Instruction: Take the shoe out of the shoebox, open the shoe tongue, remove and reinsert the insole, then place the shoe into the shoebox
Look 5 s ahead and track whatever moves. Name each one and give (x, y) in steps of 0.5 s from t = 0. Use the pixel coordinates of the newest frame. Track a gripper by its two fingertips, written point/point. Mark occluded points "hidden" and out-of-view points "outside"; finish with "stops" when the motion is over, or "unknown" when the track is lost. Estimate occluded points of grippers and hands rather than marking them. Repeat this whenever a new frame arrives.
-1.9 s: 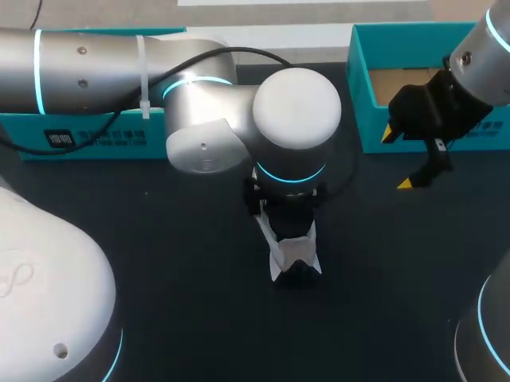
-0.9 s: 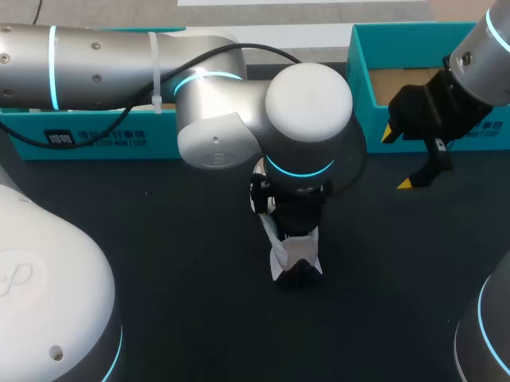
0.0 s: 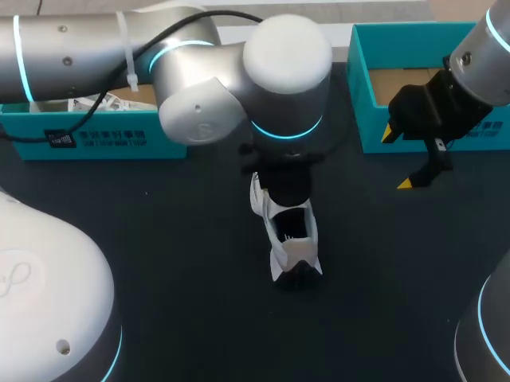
robot's left gripper: (291, 186)/(271, 190) (288, 206)/(275, 208) (288, 202)/(270, 205) (294, 212)/(279, 215) (291, 199)/(273, 203) (288, 197)/(271, 203) (293, 191)/(256, 207) (296, 191)/(255, 207) (286, 200)/(254, 228) (271, 202)/(258, 243) (273, 219)/(283, 263)

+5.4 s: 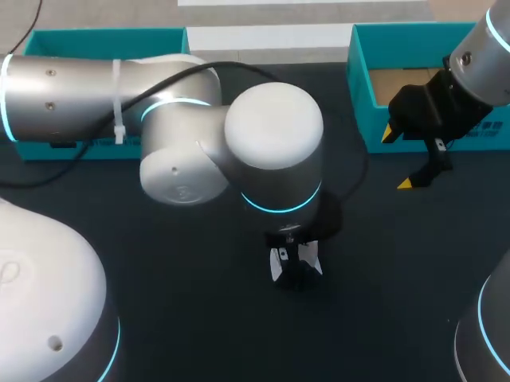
beige and white sneaker: (285, 221) (285, 221) (285, 221) (285, 221) (285, 221) (282, 207) (279, 189) (275, 171) (256, 147) (233, 120) (180, 80)
robot's left gripper: (282, 233)/(293, 277) (289, 239)/(299, 283) (291, 246)/(300, 289) (292, 247)/(299, 288) (295, 252)/(300, 292) (299, 265)/(302, 286) (299, 273)/(300, 279) (285, 236)/(285, 242) (263, 194)/(264, 201) (234, 174)/(233, 180) (167, 126)/(166, 131)

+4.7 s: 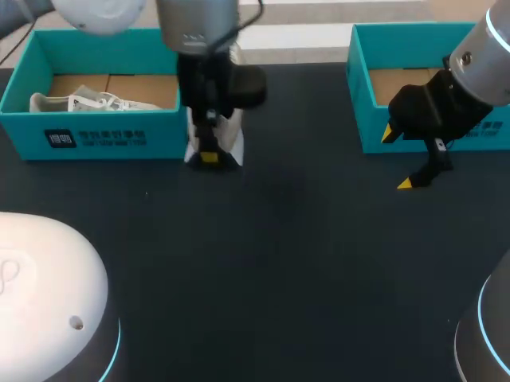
beige and white sneaker: (215, 103) (155, 66) (96, 40) (67, 27) (39, 15) (37, 13) (42, 13) (48, 11) (59, 17) (68, 23) (78, 29)
robot's left gripper: (210, 155)/(209, 161) (132, 112)/(130, 117) (59, 78)/(56, 83) (19, 65)/(16, 69) (11, 51)/(9, 55) (12, 50)/(9, 54) (0, 44)/outside outside outside outside (11, 30)/(3, 29)

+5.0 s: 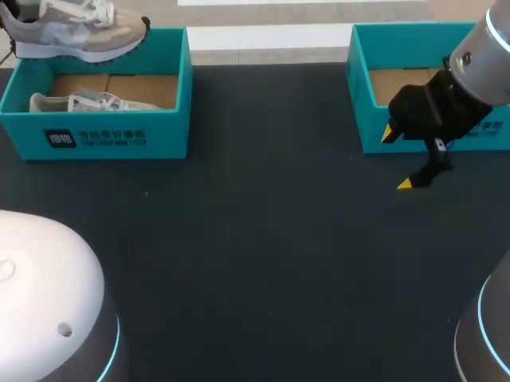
beige and white sneaker: (78, 29) (96, 45) (104, 59) (109, 71) (112, 80) stops
robot's left gripper: (11, 30)/(3, 29) (35, 49)/(28, 48) (46, 65)/(39, 64) (53, 77)/(47, 76) (56, 88)/(50, 87) (72, 82)/(41, 77) (64, 65)/(34, 62) (61, 66)/(23, 61) (50, 82)/(11, 78) (45, 99)/(21, 96) (43, 109)/(25, 107)

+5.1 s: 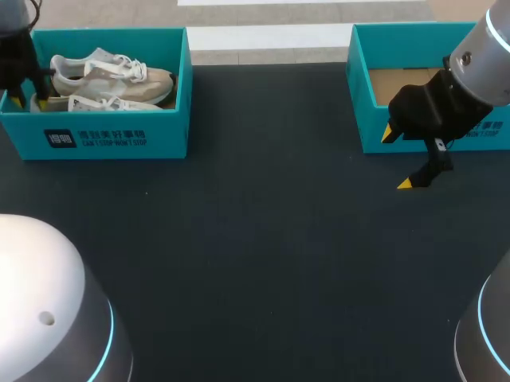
white sneaker with black logo: (99, 117) (99, 117) (94, 112) (76, 79) (60, 61) (60, 62) (74, 74) (108, 95) (162, 126) (219, 157) (250, 189)
robot's left gripper: (43, 111)/(26, 109) (45, 121)/(29, 120) (33, 117)/(26, 116) (7, 80)/(0, 79) outside outside outside (31, 96)/(25, 96) (83, 124)/(77, 123) (138, 159)/(132, 158) (177, 185)/(171, 185)

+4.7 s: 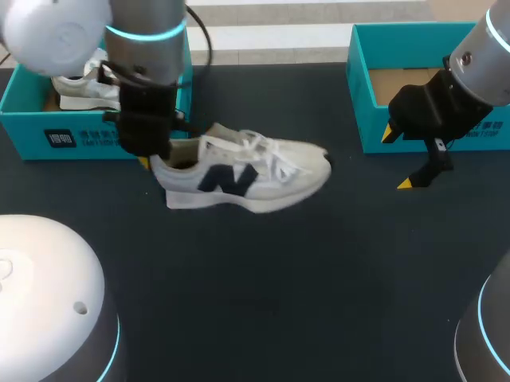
white sneaker with black logo: (241, 169) (256, 201) (261, 224) (255, 231) stops
robot's left gripper: (156, 169)/(151, 168) (184, 198)/(179, 197) (186, 222)/(181, 221) (180, 232)/(175, 232) (195, 233)/(174, 230) (202, 212)/(156, 212) (180, 195)/(134, 202) (160, 191)/(116, 210) (139, 197)/(102, 227) (124, 208)/(99, 246) (118, 208)/(102, 248)

